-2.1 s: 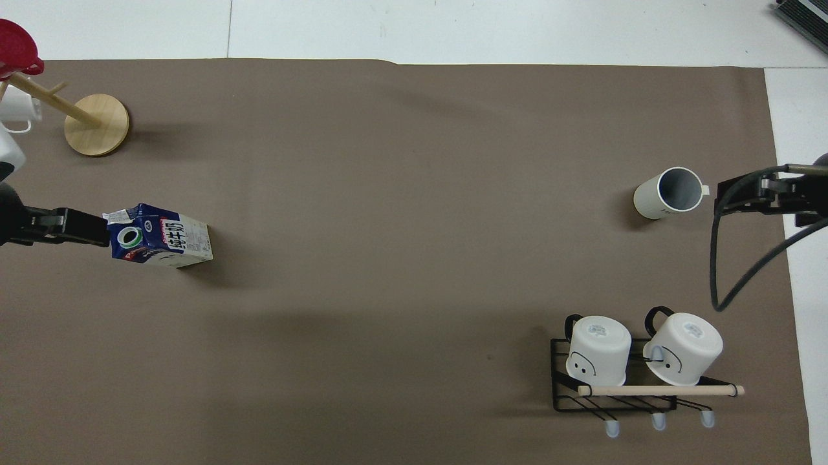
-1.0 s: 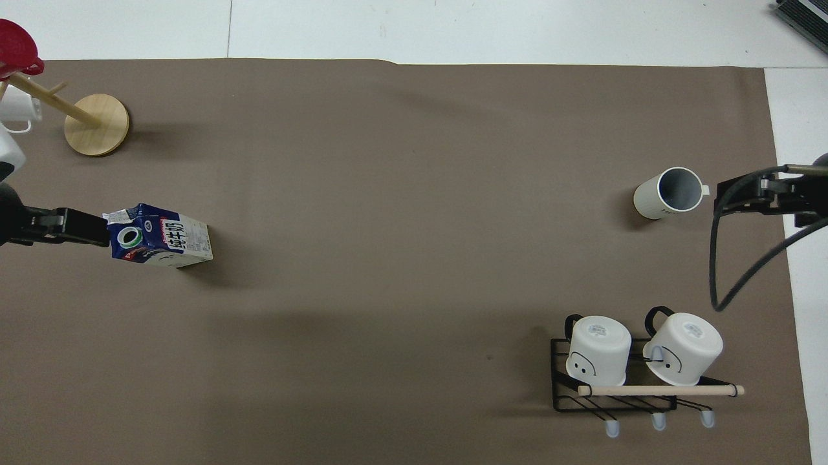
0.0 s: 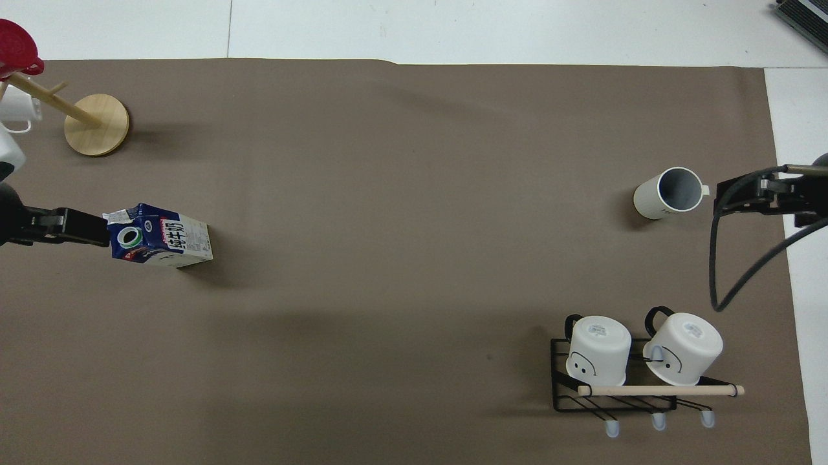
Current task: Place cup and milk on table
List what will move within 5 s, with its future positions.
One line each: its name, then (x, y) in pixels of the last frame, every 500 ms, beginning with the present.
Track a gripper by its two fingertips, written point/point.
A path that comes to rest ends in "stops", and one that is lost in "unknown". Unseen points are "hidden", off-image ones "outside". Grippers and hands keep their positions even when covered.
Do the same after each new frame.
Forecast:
white cup with grey interior: (669, 192) (669, 192) (669, 192) (669, 192) (669, 192) (668, 192) (663, 191) (636, 180) (561, 189) hidden hidden
robot's left gripper: (101, 237)/(29, 236) (101, 237)/(29, 236) (101, 237)/(29, 236) (101, 237)/(29, 236) (101, 237)/(29, 236) (101, 237)/(28, 236) (100, 236)/(28, 235) (142, 232)/(81, 231) (161, 235)/(105, 236) (151, 236)/(121, 236) (147, 234)/(124, 234)
robot's right gripper: (797, 217)/(720, 207) (795, 195)/(720, 185) (768, 176)/(703, 170) (733, 186)/(678, 181) (680, 189)/(632, 186) (657, 196)/(626, 195) (646, 190)/(644, 190) (618, 173)/(615, 173) (519, 193)/(516, 193) (452, 218)/(449, 218) (396, 234)/(394, 234)

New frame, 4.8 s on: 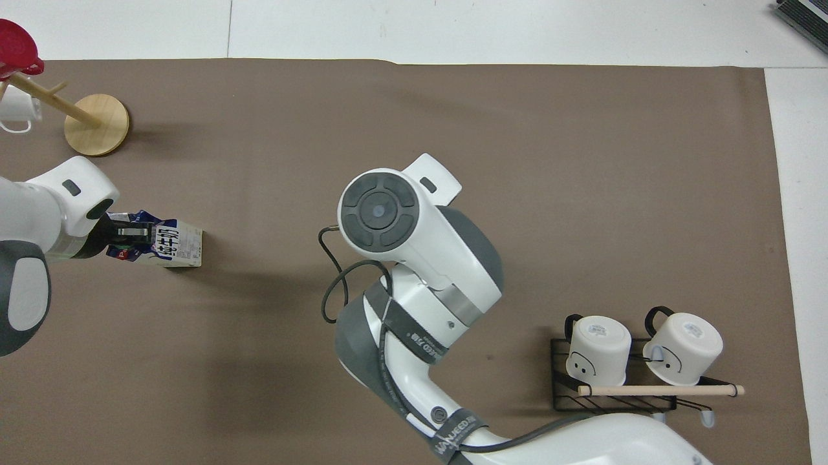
blue and white milk carton: (154, 239) (144, 230) (134, 222) (157, 219) (217, 227) (281, 241) (314, 248) (321, 250) stops
robot's left gripper: (148, 235)/(125, 236) (140, 225)/(117, 225) (122, 217)/(97, 218) (144, 212)/(119, 215) (213, 219)/(188, 224) (284, 237)/(260, 242) (320, 242)/(297, 247) (324, 244)/(302, 248) (322, 244)/(301, 247) (324, 242)/(303, 246) (337, 236)/(283, 245)
robot's right gripper: (409, 227)/(406, 227) (390, 233)/(387, 233) (383, 251)/(380, 252) (399, 246)/(372, 248) (451, 208)/(398, 203) (652, 173)/(588, 156) (790, 166)/(716, 150) (810, 192)/(734, 175) (791, 216)/(718, 199) (797, 217)/(721, 202) (790, 226)/(714, 213)

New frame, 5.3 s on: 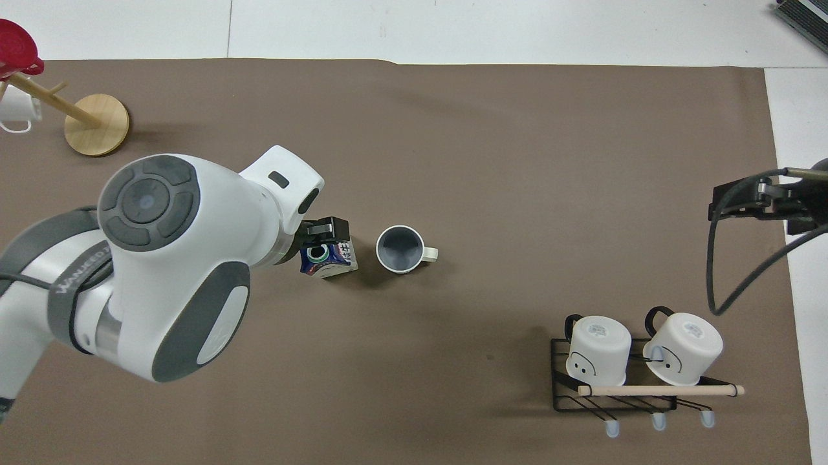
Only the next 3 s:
robot's left gripper: (324, 235)/(265, 241) (238, 224)/(175, 223) (164, 225)/(94, 222) (146, 224)/(73, 221) (138, 222)/(65, 221) (130, 218)/(55, 218) (86, 214)/(10, 219)

